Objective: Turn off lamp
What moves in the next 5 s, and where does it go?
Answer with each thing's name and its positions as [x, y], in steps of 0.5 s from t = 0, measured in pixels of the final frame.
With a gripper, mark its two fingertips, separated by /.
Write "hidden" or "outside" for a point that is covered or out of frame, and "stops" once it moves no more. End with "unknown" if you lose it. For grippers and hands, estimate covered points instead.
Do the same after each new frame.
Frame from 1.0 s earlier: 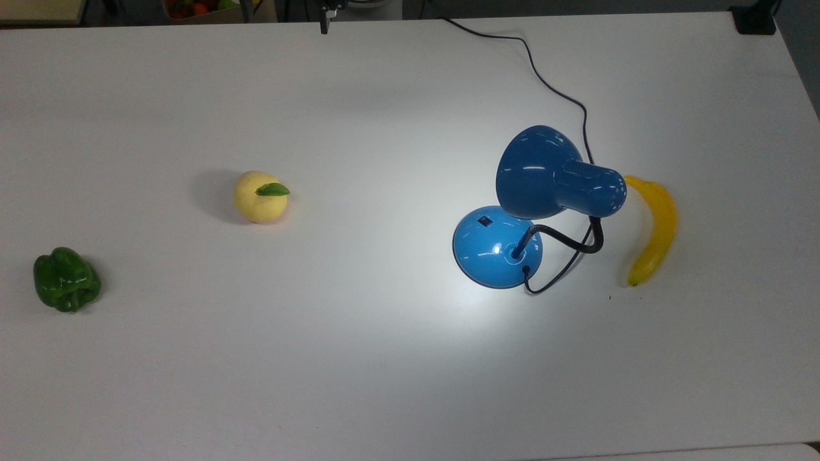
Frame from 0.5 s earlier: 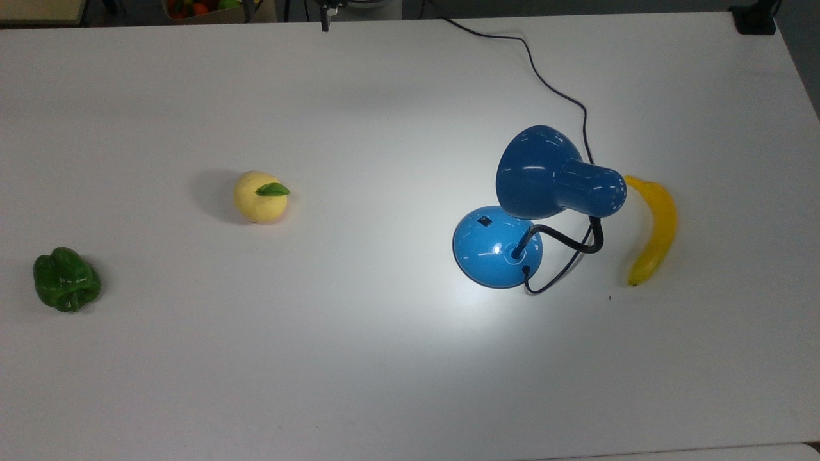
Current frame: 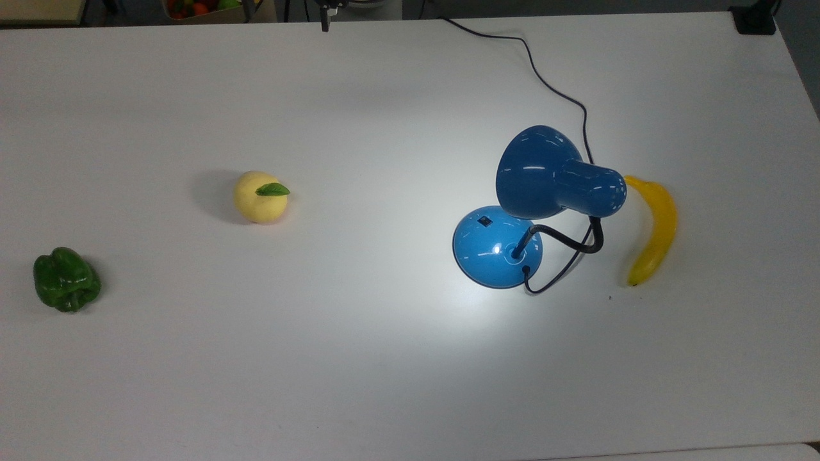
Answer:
black robot gripper: [323, 31]/[327, 31] [287, 33]/[293, 33] [313, 63]/[319, 63] [362, 107]/[368, 107] [427, 160]/[433, 160] [453, 192]/[458, 192] [471, 215]/[476, 215] [482, 224]/[486, 224] stops

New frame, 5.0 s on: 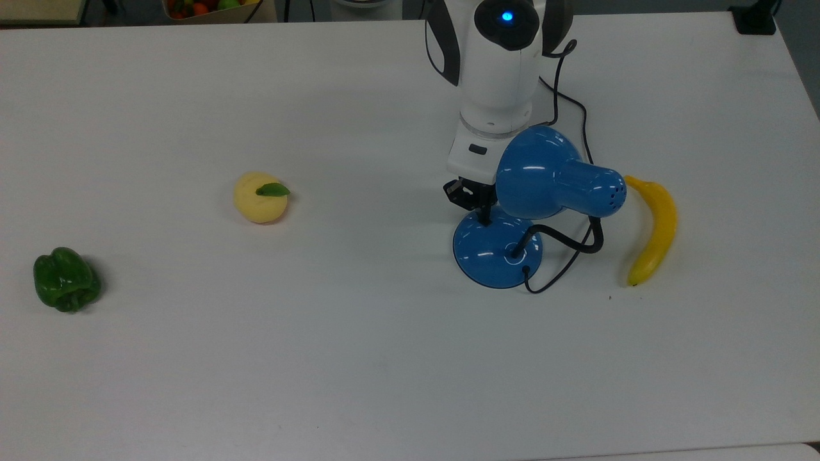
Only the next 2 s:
black robot gripper: [483, 224]/[488, 224] [456, 201]/[462, 201] [408, 169]/[413, 169] [342, 116]/[347, 116] [297, 59]/[303, 59]

